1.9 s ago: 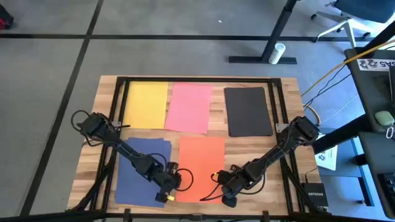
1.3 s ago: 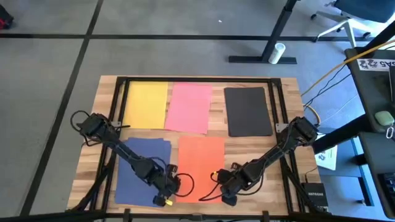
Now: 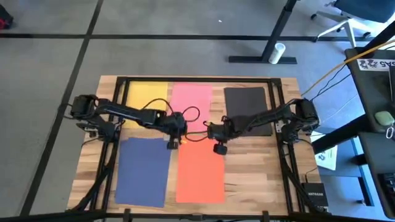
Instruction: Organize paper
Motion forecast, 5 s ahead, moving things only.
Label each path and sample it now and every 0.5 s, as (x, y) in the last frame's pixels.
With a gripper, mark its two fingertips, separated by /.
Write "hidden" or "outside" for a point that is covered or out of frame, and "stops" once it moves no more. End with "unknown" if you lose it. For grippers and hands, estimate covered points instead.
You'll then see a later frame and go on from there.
left gripper: (185, 143)/(185, 136) (186, 140)/(186, 133) (186, 141)/(186, 134) (186, 144)/(186, 136) (185, 146)/(185, 138) stops
right gripper: (209, 136)/(209, 130) (209, 131)/(209, 125) (209, 133)/(209, 127) (210, 137)/(210, 132) (211, 141)/(211, 136) stops

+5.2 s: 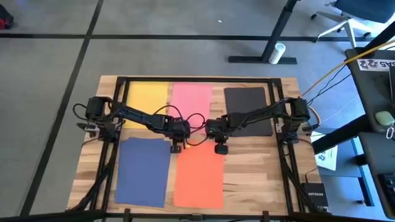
orange paper stack: (199, 173) (201, 175) (200, 177) (200, 178) (199, 179) (199, 179) (199, 179) (199, 179) (200, 180) (204, 180) (214, 179)
left gripper: (185, 149)/(185, 141) (184, 152)/(185, 143) (184, 153)/(185, 144) (183, 153)/(185, 145) (183, 154)/(184, 145) (181, 154)/(182, 145) (180, 153)/(182, 146) (181, 141)/(182, 139) (177, 134)/(178, 132) stops
right gripper: (212, 144)/(212, 139) (213, 146)/(213, 141) (213, 147)/(213, 142) (213, 148)/(213, 143) (214, 148)/(214, 143) (213, 148)/(213, 143) (207, 153)/(207, 148) (201, 164)/(201, 159) (202, 171)/(202, 166) (205, 171)/(205, 166) (213, 171)/(212, 166)

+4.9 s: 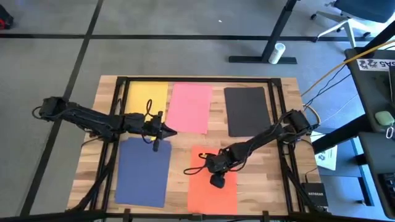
orange paper stack: (213, 179) (221, 177) (228, 176) (233, 175) stops
left gripper: (177, 134)/(177, 132) (177, 134)/(177, 132) (177, 134)/(177, 132) (174, 134)/(174, 132) (167, 128)/(167, 125) (164, 121)/(165, 118) (166, 123)/(167, 119) (169, 123)/(169, 119) (170, 124)/(171, 120) (170, 126)/(171, 123) (169, 133)/(169, 129)
right gripper: (212, 171)/(211, 166) (217, 171)/(217, 166) (223, 171)/(222, 166) (223, 165)/(222, 160) (216, 144)/(215, 139) (210, 124)/(211, 119) (209, 121)/(210, 116) (211, 122)/(211, 117) (212, 123)/(213, 118) (215, 125)/(215, 120) (221, 132)/(222, 127)

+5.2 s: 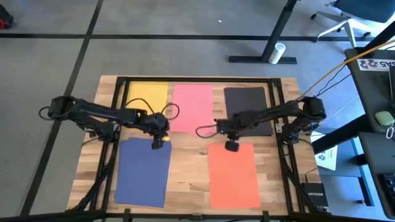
left gripper: (168, 135)/(169, 132) (167, 139)/(168, 136) (167, 139)/(168, 136) (167, 139)/(168, 136) (176, 129)/(177, 126) (197, 111)/(197, 108) (211, 98)/(211, 95) (220, 92)/(220, 89) (224, 92)/(223, 89) (225, 95)/(224, 91) (226, 98)/(225, 93)
right gripper: (224, 134)/(224, 129) (228, 137)/(228, 132) (228, 136)/(228, 131) (227, 134)/(227, 129) (231, 126)/(232, 122) (241, 109)/(242, 105) (249, 99)/(251, 95) (254, 100)/(255, 95) (255, 101)/(257, 97) stops

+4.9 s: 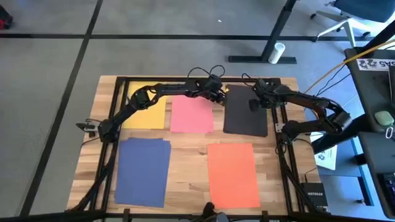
left gripper: (226, 97)/(225, 93) (226, 101)/(225, 97) (231, 110)/(231, 106) (224, 97)/(225, 94) (223, 100)/(224, 97) (221, 102)/(222, 99) (214, 106)/(215, 103) (211, 108)/(212, 105) (218, 108)/(217, 105) (222, 106)/(221, 103) (224, 105)/(222, 101)
right gripper: (256, 102)/(258, 97) (256, 102)/(257, 98) (257, 105)/(259, 101) (257, 105)/(259, 101) (254, 106)/(256, 102) (251, 108)/(253, 103) (250, 108)/(252, 104) (249, 107)/(251, 103) (253, 107)/(254, 103) (255, 107)/(257, 102) (256, 107)/(258, 102)

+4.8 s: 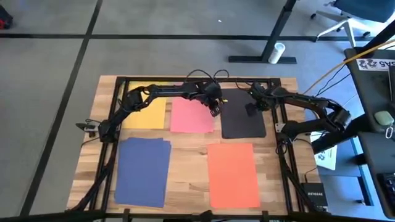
left gripper: (223, 104)/(222, 101) (224, 106)/(223, 102) (226, 108)/(225, 104) (226, 108)/(225, 105) (226, 108)/(225, 104) (226, 107)/(225, 104) (227, 107)/(226, 103) (228, 107)/(228, 104) (229, 108)/(229, 105) (221, 110)/(222, 108) (204, 116)/(205, 114)
right gripper: (256, 107)/(257, 102) (257, 107)/(259, 102) (256, 107)/(258, 102) (255, 107)/(257, 103) (254, 107)/(256, 103) (254, 108)/(256, 103) (255, 108)/(256, 103) (253, 107)/(255, 102) (250, 110)/(251, 106) (245, 116)/(246, 113) (237, 126)/(238, 123)

